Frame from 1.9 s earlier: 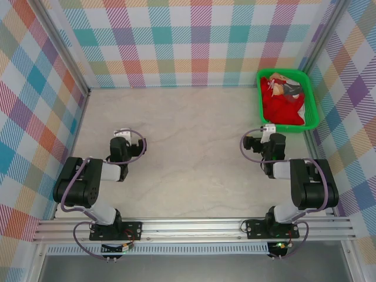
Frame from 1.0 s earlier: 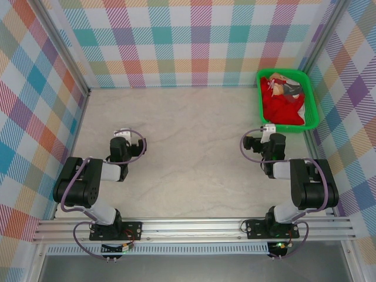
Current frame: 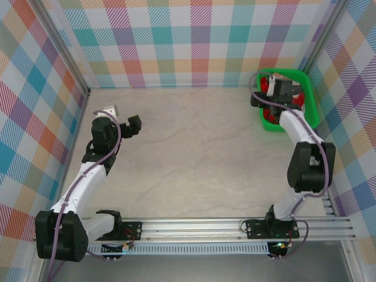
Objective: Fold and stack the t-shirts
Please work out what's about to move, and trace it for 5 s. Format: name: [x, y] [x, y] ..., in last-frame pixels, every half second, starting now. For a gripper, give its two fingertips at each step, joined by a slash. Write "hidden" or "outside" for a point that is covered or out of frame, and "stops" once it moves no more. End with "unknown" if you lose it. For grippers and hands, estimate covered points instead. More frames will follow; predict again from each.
red t-shirt: [282, 100] [281, 100] [275, 96] [268, 93] [261, 89] [243, 122] [232, 145] [231, 148] [231, 148] [231, 146] [224, 152]
robot's left gripper: [115, 121]/[135, 117] [120, 124]/[139, 120] [126, 124]/[146, 122] [130, 119]/[149, 117] [129, 117]/[148, 116] [127, 122]/[146, 120] [132, 134]/[151, 132] [186, 143]/[203, 148] [203, 153]/[218, 159] [204, 161]/[205, 161] [212, 164]/[212, 165]
robot's right gripper: [256, 97]/[273, 99] [268, 93]/[281, 97] [274, 102]/[274, 102] [284, 82]/[285, 82] [272, 67]/[272, 67] [225, 120]/[225, 120] [211, 156]/[220, 158] [249, 139]/[265, 146] [256, 140]/[264, 145] [247, 126]/[247, 126] [214, 118]/[214, 118]

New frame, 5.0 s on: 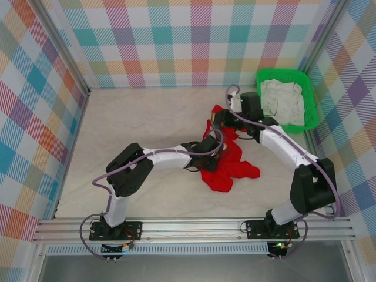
red t-shirt: [224, 152] [218, 159] [216, 161] [215, 161] [215, 161] [212, 160] [208, 154] [208, 134] [204, 122] [193, 144] [185, 161]
robot's left gripper: [212, 165]/[212, 165] [192, 151]/[206, 157] [159, 145]/[181, 150] [162, 136]/[184, 140] [191, 132]/[205, 140] [189, 139]/[189, 139] [181, 123]/[181, 123] [169, 96]/[169, 96] [166, 92]/[166, 92] [153, 118]/[154, 118] [135, 138]/[136, 137]
robot's right gripper: [214, 118]/[214, 118] [191, 129]/[191, 129] [180, 151]/[181, 151] [198, 144]/[209, 143] [228, 158]/[241, 161] [229, 169]/[239, 172] [232, 155]/[232, 156] [241, 106]/[241, 106] [237, 91]/[237, 91] [220, 141]/[220, 141] [214, 183]/[214, 183]

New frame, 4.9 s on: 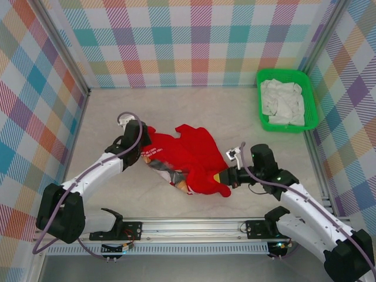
red t-shirt: [186, 160] [184, 164] [184, 164] [185, 165] [185, 165] [191, 157] [205, 138] [208, 131] [204, 133] stops
robot's left gripper: [140, 133]/[140, 133] [119, 149]/[136, 138] [130, 141]/[146, 134] [135, 151]/[148, 146] [135, 155]/[144, 152] [141, 155]/[141, 155] [151, 131]/[151, 131] [145, 140]/[146, 140] [133, 132]/[147, 128] [152, 119]/[165, 117] [148, 120]/[161, 116]
robot's right gripper: [215, 177]/[215, 177] [216, 198]/[216, 198] [214, 195]/[227, 196] [218, 154]/[234, 155] [210, 146]/[218, 147] [212, 139]/[212, 139] [229, 103]/[230, 103] [233, 110]/[234, 110] [229, 114]/[235, 114] [228, 127]/[236, 128] [227, 145]/[234, 147]

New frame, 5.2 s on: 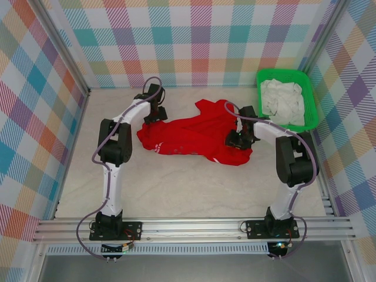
red t-shirt: [202, 135] [201, 135] [200, 135] [198, 136] [193, 141] [188, 145] [186, 148] [186, 148] [183, 138] [181, 128] [181, 128]
robot's left gripper: [151, 121]/[161, 118] [156, 119]/[156, 119] [142, 113]/[142, 112] [142, 160]/[142, 160] [134, 182]/[135, 182] [121, 179]/[139, 170] [124, 138]/[139, 133] [139, 131]/[139, 131] [123, 118]/[124, 118] [122, 105]/[132, 98] [124, 111]/[134, 102]
robot's right gripper: [227, 145]/[233, 147] [227, 145]/[233, 147] [225, 141]/[232, 144] [224, 140]/[231, 144] [229, 147]/[232, 148] [233, 154]/[238, 156] [224, 123]/[231, 125] [220, 121]/[225, 122] [226, 112]/[231, 115] [224, 108]/[230, 111] [229, 108]/[235, 111]

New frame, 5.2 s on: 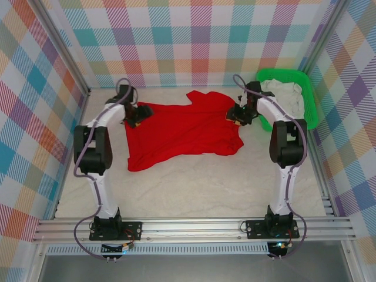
red t-shirt: [181, 128] [181, 128] [183, 129] [186, 132] [189, 137] [189, 140] stops
robot's left gripper: [140, 123]/[151, 116] [154, 131]/[164, 125] [154, 132]/[163, 126] [154, 132]/[163, 126] [154, 132]/[163, 126] [152, 135]/[163, 130] [151, 147]/[164, 144] [150, 148]/[162, 145] [150, 147]/[162, 144] [143, 131]/[162, 126] [117, 156]/[134, 144]
robot's right gripper: [227, 119]/[233, 122] [224, 134]/[224, 134] [227, 137]/[227, 137] [223, 167]/[223, 167] [222, 193]/[224, 194] [225, 169]/[231, 172] [235, 151]/[244, 154] [243, 155]/[244, 155] [252, 157]/[254, 157] [250, 151]/[261, 154] [206, 155]/[217, 152]

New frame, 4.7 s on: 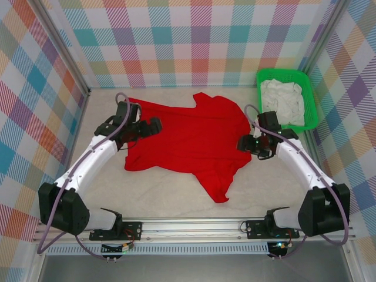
red t-shirt: [192, 140] [192, 140] [192, 140] [191, 140] [191, 141] [190, 141] [188, 141] [186, 142] [185, 143] stops
robot's left gripper: [137, 133]/[157, 126] [110, 163]/[126, 149] [121, 166]/[131, 157] [120, 162]/[129, 155] [123, 160]/[126, 158] [124, 157]/[124, 157] [113, 158]/[113, 158] [105, 174]/[105, 174] [100, 173]/[107, 167] [111, 165]/[116, 161] [118, 163]/[121, 161]
robot's right gripper: [239, 147]/[251, 150] [188, 161]/[198, 156] [177, 163]/[185, 158] [194, 164]/[200, 162] [196, 164]/[202, 162] [212, 164]/[217, 165] [215, 161]/[219, 163] [216, 161]/[220, 163] [217, 165]/[224, 168] [214, 175]/[222, 177] [216, 175]/[216, 175]

